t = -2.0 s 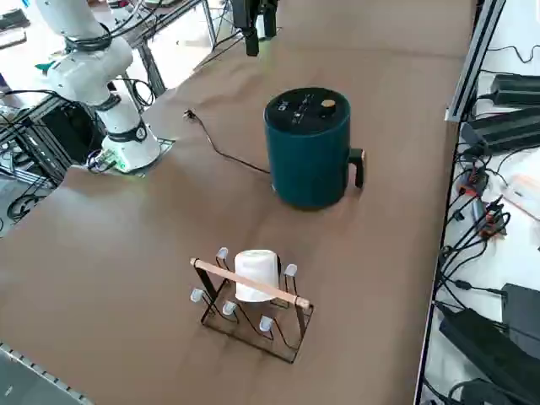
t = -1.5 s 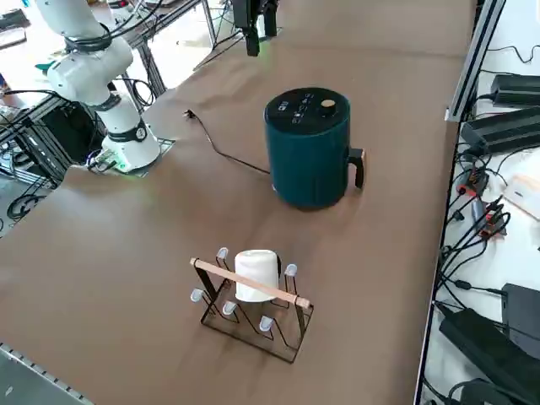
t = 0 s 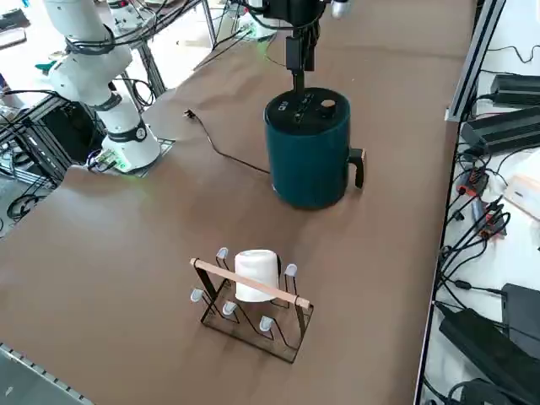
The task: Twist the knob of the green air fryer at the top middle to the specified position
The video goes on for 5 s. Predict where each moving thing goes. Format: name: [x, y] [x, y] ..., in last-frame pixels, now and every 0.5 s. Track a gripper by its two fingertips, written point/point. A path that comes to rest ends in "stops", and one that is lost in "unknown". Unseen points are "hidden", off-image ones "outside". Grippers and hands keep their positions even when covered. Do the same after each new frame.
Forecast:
gripper: [300, 91]/[311, 72] [318, 111]/[326, 90] [323, 119]/[330, 99] [323, 120]/[329, 100] [321, 119]/[326, 104] [320, 117]/[324, 104] stops

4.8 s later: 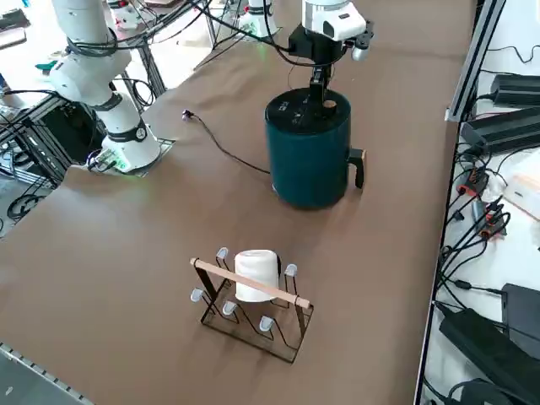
gripper: [318, 114]/[321, 106] [320, 114]/[322, 105] [321, 113]/[324, 104] [323, 113]/[327, 102] [330, 112]/[333, 100] [330, 113]/[334, 102] [330, 114]/[333, 104] stops

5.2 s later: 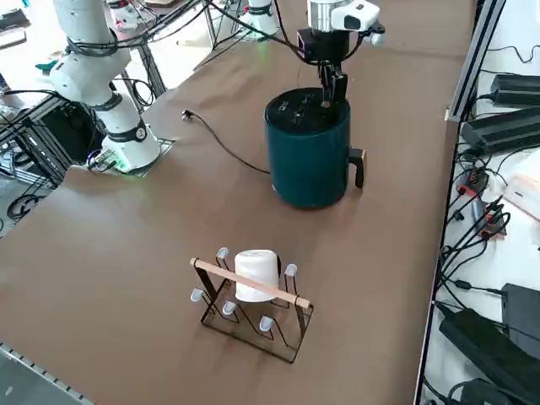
gripper: [334, 114]/[328, 105] [335, 113]/[327, 105] [336, 113]/[327, 105] [338, 112]/[327, 106] [339, 112]/[327, 106] [344, 115]/[325, 106] [350, 117]/[324, 106] [353, 110]/[329, 97] [344, 89]/[329, 73] [326, 78]/[328, 59] [295, 70]/[312, 50]

